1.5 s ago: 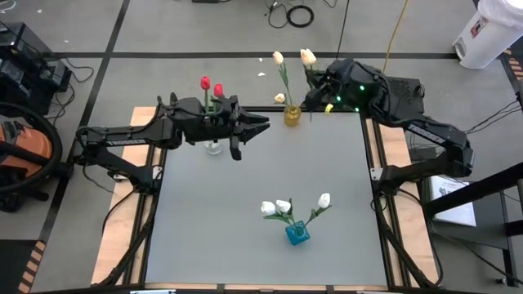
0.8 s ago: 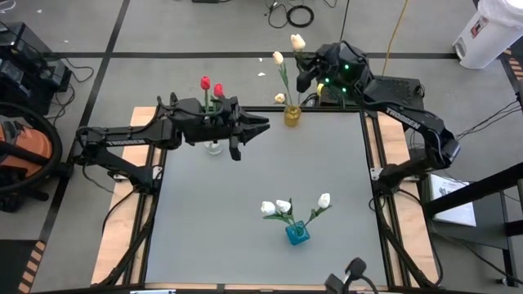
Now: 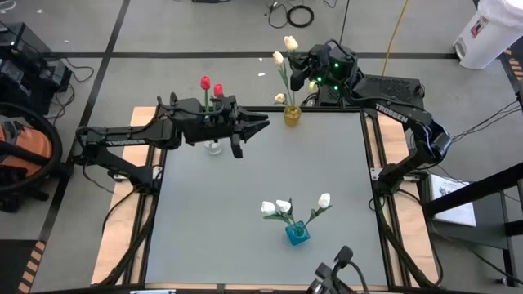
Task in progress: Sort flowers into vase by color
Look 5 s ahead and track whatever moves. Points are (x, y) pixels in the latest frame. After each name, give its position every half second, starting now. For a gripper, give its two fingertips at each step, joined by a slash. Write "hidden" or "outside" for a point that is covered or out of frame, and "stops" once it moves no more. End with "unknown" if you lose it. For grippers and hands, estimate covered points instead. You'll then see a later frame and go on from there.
cream tulip with green stem: (293, 66) (292, 68) (291, 69) (289, 72) (288, 75) (288, 82) (290, 83) (296, 81) (297, 84) (291, 83) (290, 82)
robot's right gripper: (290, 58)/(290, 58) (288, 59)/(288, 59) (287, 61)/(287, 61) (284, 64)/(284, 64) (284, 67)/(285, 66) (283, 70)/(286, 68) (280, 78)/(286, 72) (289, 78)/(297, 71) (292, 80)/(299, 73) (290, 93)/(297, 86) (293, 101)/(300, 94)

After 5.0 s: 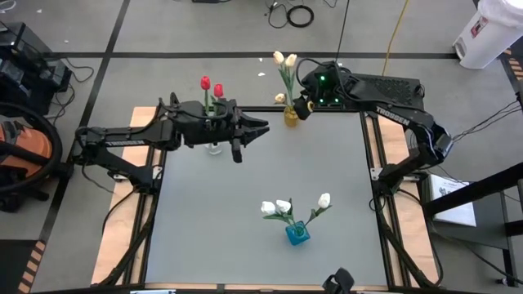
robot's left gripper: (268, 123)/(269, 129) (251, 115)/(253, 120) (204, 100)/(207, 104) (157, 97)/(162, 100) (149, 109)/(154, 111) (163, 121)/(166, 123) (165, 125)/(169, 126) stops
robot's right gripper: (293, 101)/(300, 94) (302, 94)/(309, 86) (328, 95)/(336, 86) (364, 101)/(372, 93) (374, 112)/(382, 108) (363, 121)/(370, 119) stops

